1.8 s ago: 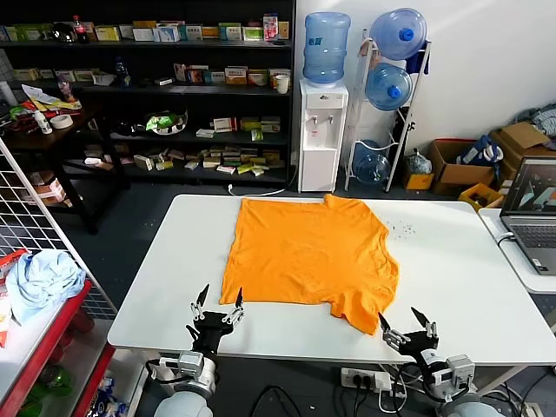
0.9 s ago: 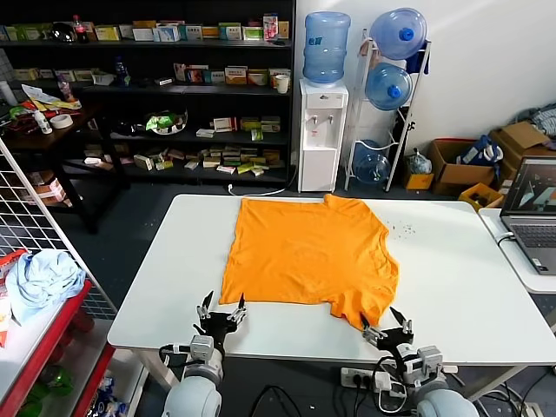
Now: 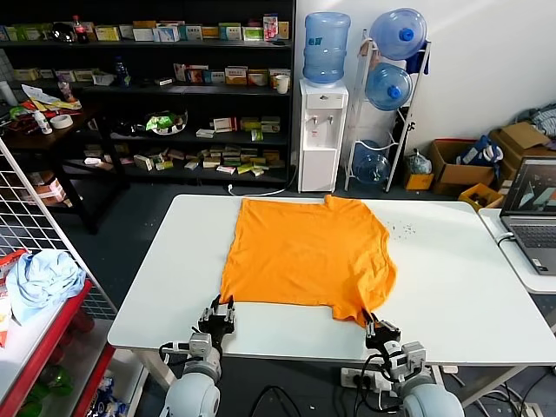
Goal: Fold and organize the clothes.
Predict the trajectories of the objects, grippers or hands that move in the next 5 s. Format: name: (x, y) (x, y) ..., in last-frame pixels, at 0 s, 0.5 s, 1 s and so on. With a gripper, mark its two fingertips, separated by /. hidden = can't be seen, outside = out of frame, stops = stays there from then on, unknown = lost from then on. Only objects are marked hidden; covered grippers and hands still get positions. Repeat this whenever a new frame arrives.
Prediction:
orange T-shirt: (309, 257) (316, 265) (321, 267) (323, 263) (324, 258) (323, 256) (323, 256) (323, 256) (325, 259) (327, 261) (328, 268)
robot's left gripper: (219, 299)/(232, 299) (225, 301)/(227, 301) (224, 304)/(227, 305) (232, 293)/(234, 293) (240, 281)/(241, 281) (240, 270)/(242, 270) (234, 266)/(250, 269) (224, 280)/(254, 282) (228, 289)/(256, 291) (236, 293)/(247, 294) (239, 300)/(241, 300)
robot's right gripper: (370, 314)/(368, 314) (387, 317)/(385, 318) (403, 322)/(401, 323) (399, 296)/(396, 297) (400, 274)/(397, 275) (395, 264)/(388, 266) (409, 272)/(384, 278) (421, 290)/(391, 296) (421, 295)/(394, 299) (414, 302)/(404, 303) (417, 314)/(414, 314)

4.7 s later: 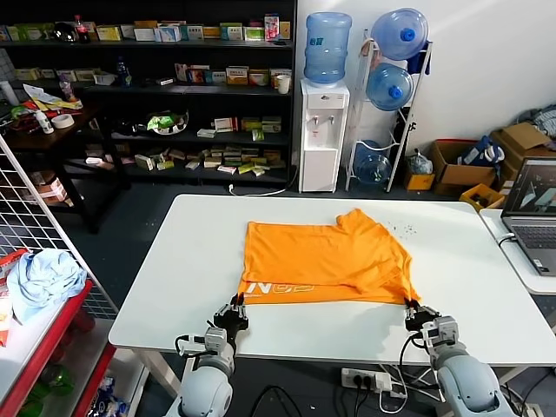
orange T-shirt: (328, 262) (329, 272) (330, 281) (331, 291) (331, 291) (331, 291) (331, 291) (331, 291) (329, 291) (328, 291) (323, 295)
robot's left gripper: (239, 295)/(243, 296) (239, 305)/(240, 306) (234, 323)/(240, 325) (225, 306)/(251, 312) (234, 269)/(264, 275) (241, 247)/(268, 251) (234, 244)/(260, 247) (235, 246)/(252, 249) (244, 250)/(246, 251) (242, 251)/(244, 251) (231, 254)/(232, 254)
robot's right gripper: (413, 306)/(410, 306) (419, 322)/(416, 323) (426, 333)/(414, 337) (436, 301)/(404, 307) (430, 262)/(399, 267) (423, 243)/(395, 246) (407, 247)/(381, 249) (393, 247)/(379, 248) (389, 252)/(387, 252) (392, 247)/(390, 247) (402, 261)/(400, 261)

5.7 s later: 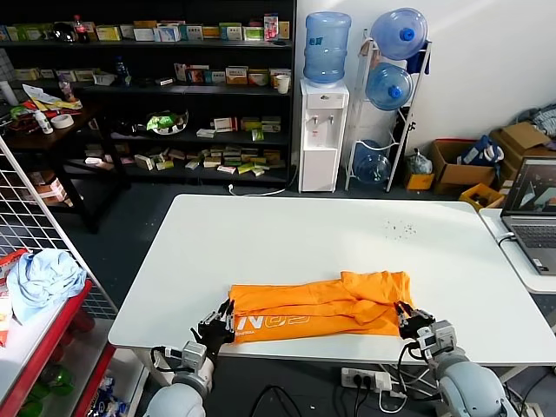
orange T-shirt: (324, 308) (324, 308) (324, 308) (322, 308) (293, 304) (254, 296) (252, 294) (268, 296) (280, 299) stops
robot's left gripper: (230, 302)/(234, 303) (223, 304)/(245, 307) (224, 308)/(249, 308) (239, 310)/(247, 310) (217, 299)/(219, 299) (155, 273)/(158, 273) (199, 270)/(202, 270) (267, 277)/(270, 277) (303, 285)/(316, 287) (275, 281)/(305, 284) (227, 285)/(256, 287)
robot's right gripper: (405, 304)/(397, 306) (414, 301)/(387, 308) (413, 304)/(381, 313) (412, 304)/(380, 312) (412, 304)/(380, 312) (415, 296)/(382, 303) (428, 284)/(394, 289) (435, 285)/(400, 289) (434, 285)/(399, 288) (432, 286)/(397, 290) (432, 290)/(397, 295)

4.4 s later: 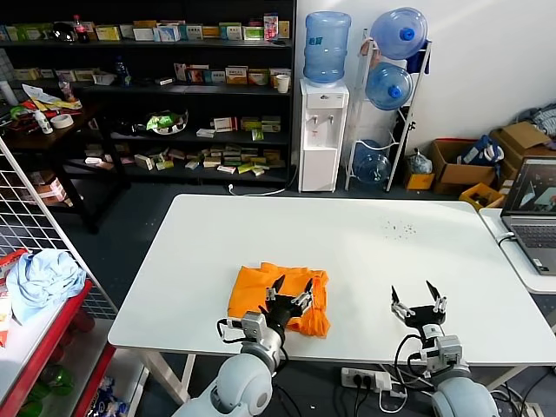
orange T-shirt: (281, 299) (281, 299) (281, 299) (281, 299) (283, 299) (260, 295) (185, 277) (115, 260) (109, 260) (160, 276) (204, 284)
robot's left gripper: (287, 280)/(314, 283) (233, 286)/(262, 288) (222, 288)/(249, 289) (231, 292)/(256, 293) (243, 295)/(252, 296) (229, 290)/(231, 291) (149, 279)/(151, 279) (70, 242)/(73, 242) (93, 244)/(95, 245) (180, 273)/(183, 273) (245, 283)/(247, 284)
robot's right gripper: (432, 285)/(397, 289) (432, 290)/(397, 294) (432, 289)/(398, 294) (432, 288)/(398, 293) (431, 286)/(396, 290) (426, 282)/(392, 286) (420, 276)/(386, 281) (421, 276)/(387, 280) (421, 280)/(387, 284) (426, 284)/(391, 289) (427, 286)/(392, 291)

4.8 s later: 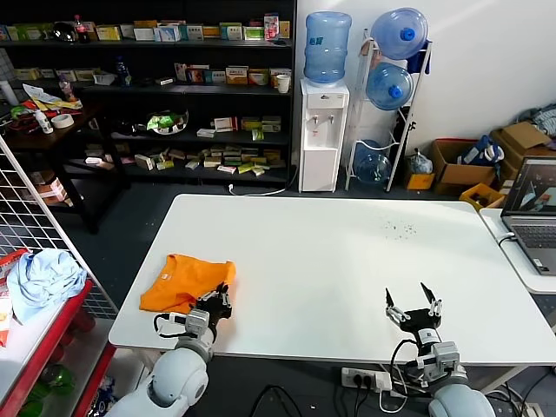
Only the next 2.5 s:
orange T-shirt: (188, 284) (230, 284) (271, 283) (305, 283) stops
robot's left gripper: (220, 284)/(222, 284) (279, 278)/(281, 278) (322, 269)/(328, 269) (297, 257)/(321, 258) (201, 258)/(233, 261) (168, 265)/(202, 270)
robot's right gripper: (426, 286)/(391, 291) (429, 287)/(393, 291) (432, 288)/(397, 291) (433, 282)/(398, 286) (430, 277)/(396, 280) (436, 276)/(401, 279)

